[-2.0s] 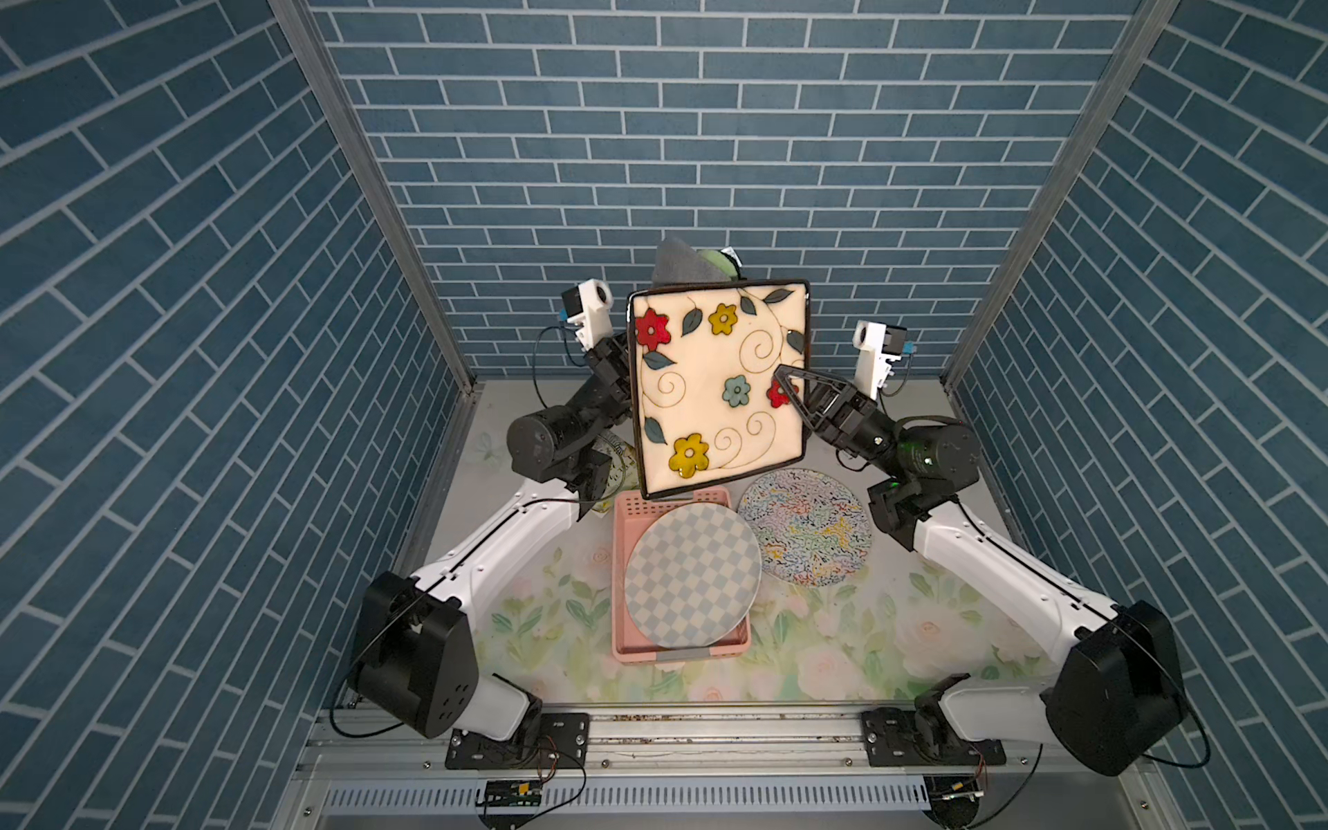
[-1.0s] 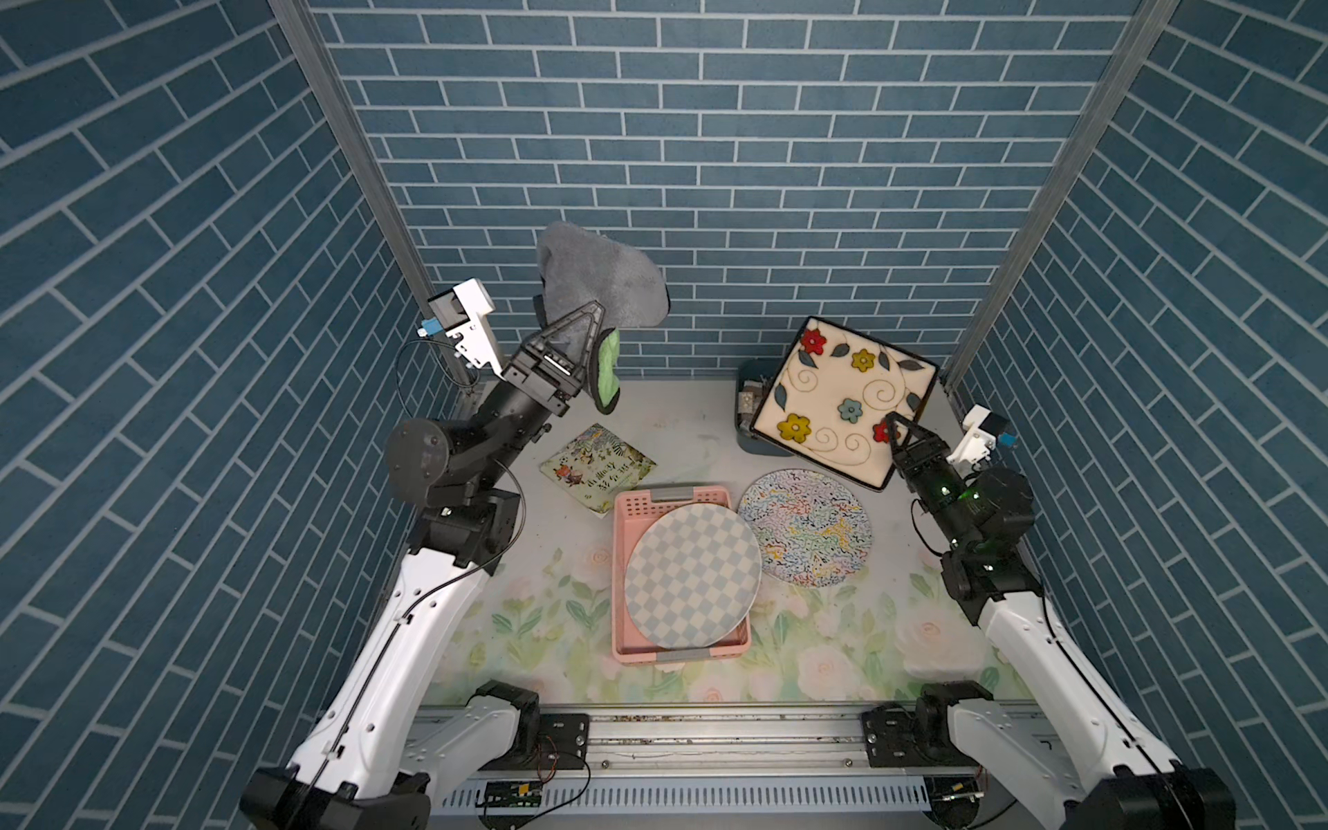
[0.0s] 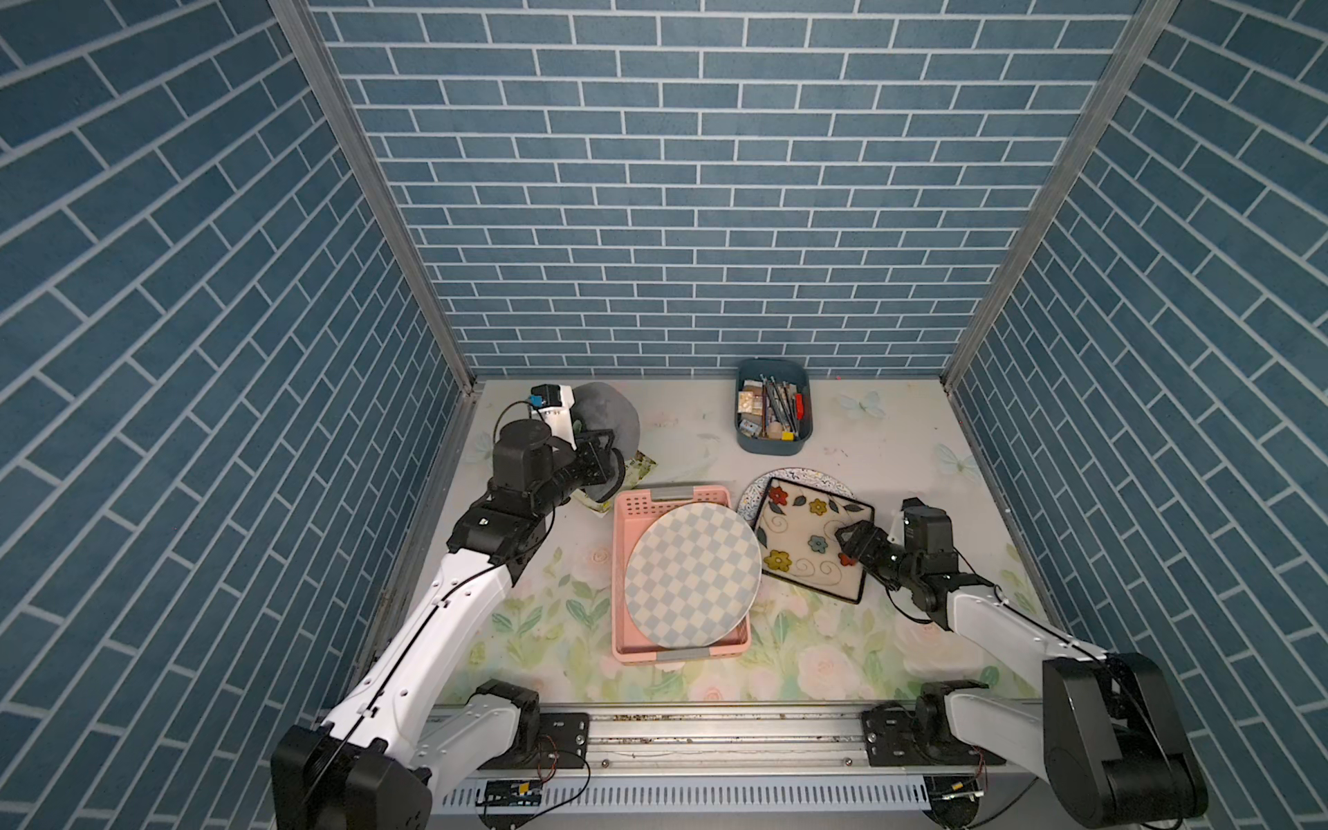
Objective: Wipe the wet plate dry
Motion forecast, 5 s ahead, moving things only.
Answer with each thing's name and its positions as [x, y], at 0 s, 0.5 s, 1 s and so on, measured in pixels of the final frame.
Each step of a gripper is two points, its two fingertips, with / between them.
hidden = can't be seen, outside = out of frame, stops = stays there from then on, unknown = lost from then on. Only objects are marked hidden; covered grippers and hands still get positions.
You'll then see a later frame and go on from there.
round checkered plate: [693, 575] [693, 575] [693, 575] [703, 527] [709, 436] [728, 398] [739, 391] [730, 397] [712, 408] [749, 377] [736, 371]
gray and green cloth: [602, 434] [608, 430] [614, 430] [637, 432] [693, 447] [727, 445] [724, 427] [719, 400] [750, 380] [746, 400] [710, 344]
robot's left gripper: [608, 434]/[614, 433] [613, 430]/[619, 429] [619, 429]/[625, 428] [643, 433]/[648, 434] [708, 479]/[713, 480] [691, 436]/[697, 437] [673, 411]/[678, 411] [749, 411]/[754, 413] [764, 394]/[770, 396] [738, 439]/[744, 441] [775, 392]/[781, 395]
robot's right gripper: [839, 528]/[863, 549] [792, 484]/[813, 490] [740, 549]/[747, 549] [752, 508]/[753, 508] [778, 430]/[779, 430] [806, 406]/[806, 406] [796, 403]/[796, 403] [777, 414]/[778, 414] [768, 419]/[769, 419] [813, 390]/[814, 390] [790, 400]/[791, 400]

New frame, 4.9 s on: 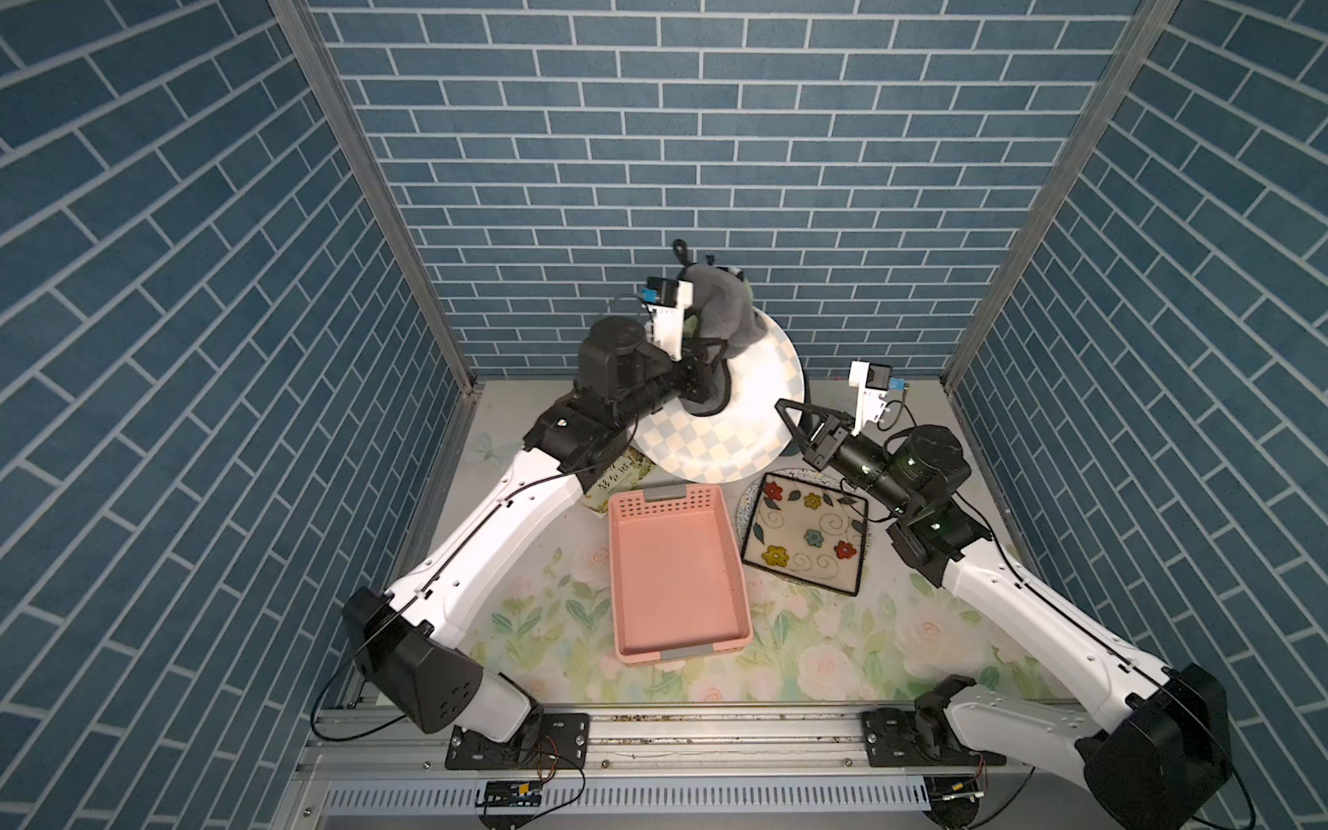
round checkered plate: [716, 392] [793, 313] [772, 309] [710, 284] [710, 339] [729, 319] [763, 256] [737, 301] [688, 369] [704, 372] [756, 350]
gray and green cloth: [714, 326] [701, 394] [652, 332] [705, 380] [665, 281] [693, 276] [718, 402] [685, 375] [694, 339] [759, 355] [688, 369]
robot's left gripper: [723, 344]/[730, 346] [695, 413]/[700, 413] [674, 323]/[669, 323] [735, 356]/[729, 356] [698, 277]/[690, 279] [735, 280]/[730, 279] [751, 402]/[752, 401] [697, 372]/[704, 371] [692, 335]/[700, 335] [735, 356]/[742, 358] [681, 382]/[686, 382]
robot's right gripper: [779, 405]/[779, 405] [857, 355]/[857, 355] [843, 359]/[841, 359] [801, 314]/[799, 313] [796, 367]/[794, 366] [817, 346]/[816, 345] [837, 297]/[836, 296] [811, 324]/[812, 324] [748, 379]/[749, 379] [772, 378]/[773, 378] [822, 363]/[822, 363]

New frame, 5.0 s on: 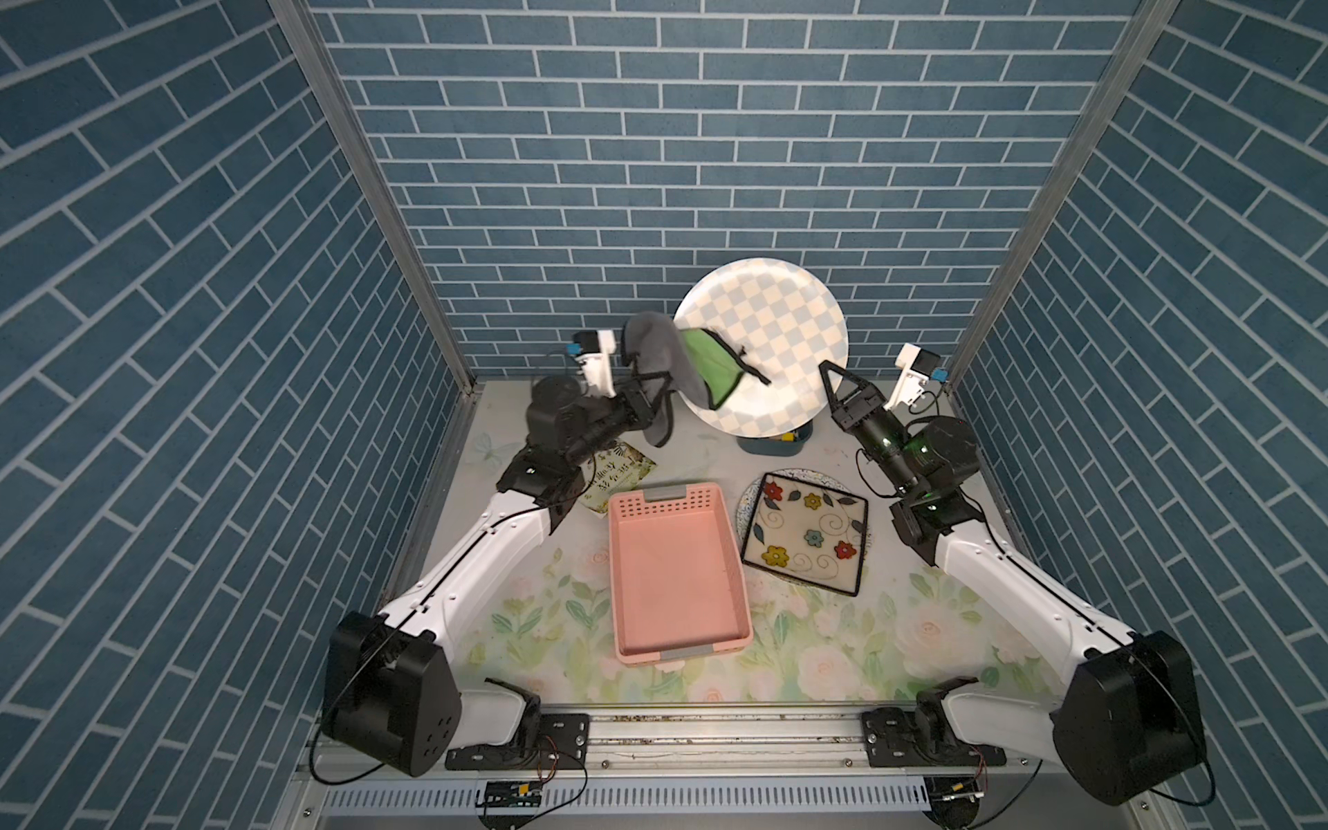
round checkered plate: [759, 349] [745, 315] [772, 274] [724, 303] [695, 369] [759, 313] [813, 365] [814, 436] [806, 508] [805, 533] [807, 535]
gray and green cloth: [683, 369] [674, 290] [666, 336] [691, 349] [674, 303] [720, 388] [638, 353] [637, 375] [651, 403] [657, 410] [679, 389]
robot's left gripper: [669, 376]/[673, 375] [713, 314]/[708, 314] [709, 321]/[704, 321] [740, 319]/[734, 319] [736, 301]/[732, 300] [761, 383]/[759, 382] [656, 343]/[661, 342] [655, 402]/[662, 401] [648, 407]/[655, 407] [652, 412]/[659, 411] [670, 384]/[677, 384]
robot's right gripper: [823, 366]/[823, 366] [825, 349]/[823, 348] [844, 313]/[843, 312] [807, 324]/[805, 323] [785, 374]/[783, 373] [842, 332]/[841, 331] [890, 377]/[890, 378] [874, 474]/[875, 475] [863, 523]/[864, 524] [862, 551]/[872, 561] [888, 483]/[919, 509]

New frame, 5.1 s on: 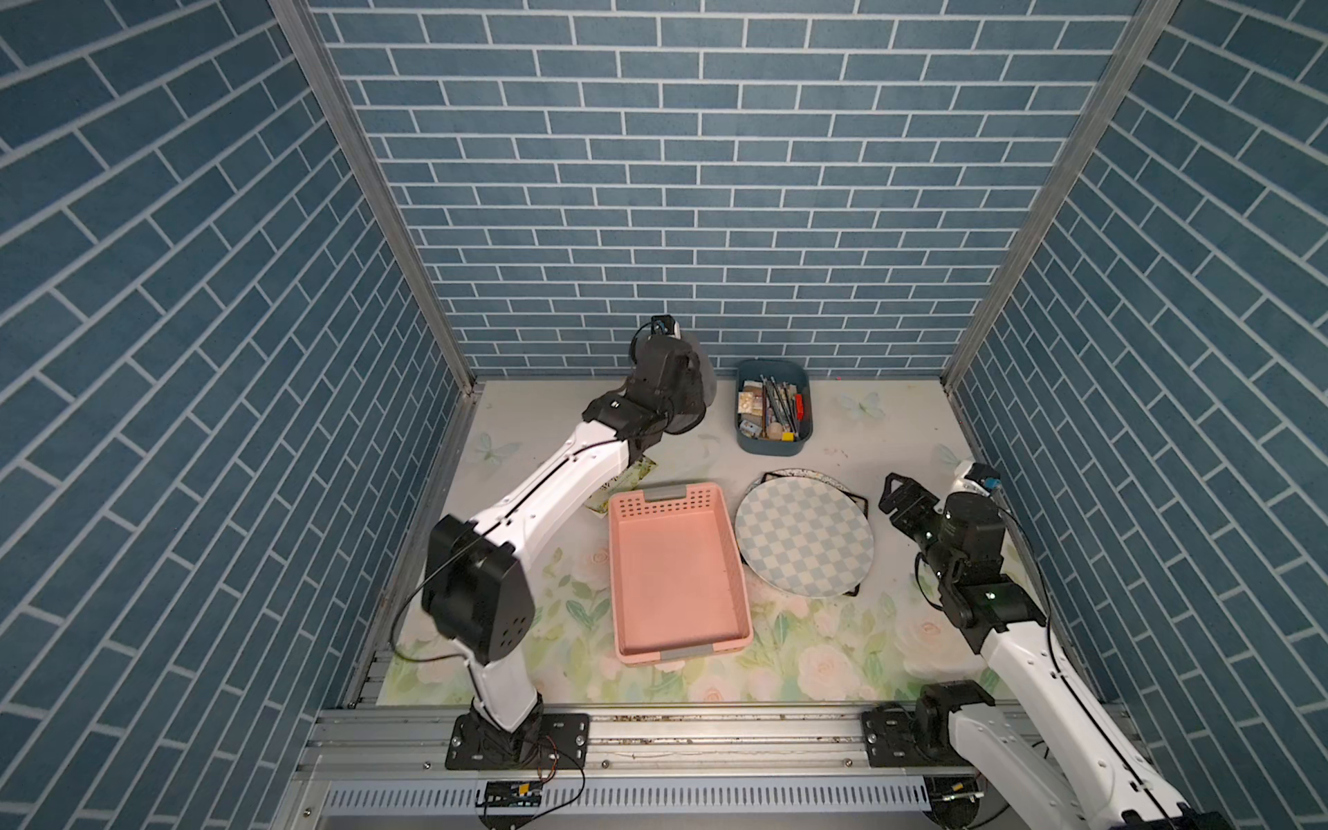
gray and green cloth: [685, 384] [683, 419] [701, 429] [732, 420] [688, 420] [652, 421] stops
robot's left gripper: [679, 376]/[685, 376] [650, 425]/[697, 425] [664, 393]/[705, 378] [735, 394]/[721, 357] [682, 343]/[713, 311] [621, 399]/[672, 394] [580, 408]/[637, 405] [520, 501]/[578, 492] [498, 518]/[555, 501] [489, 515]/[546, 497] [499, 494]/[552, 482]
robot's right gripper: [891, 474]/[923, 498] [892, 473]/[925, 496] [887, 466]/[919, 488] [859, 456]/[887, 473] [847, 435]/[872, 447] [843, 436]/[869, 447] [862, 433]/[896, 446] [915, 497]/[967, 521] [903, 489]/[955, 506] [891, 483]/[944, 492] [891, 480]/[943, 489]

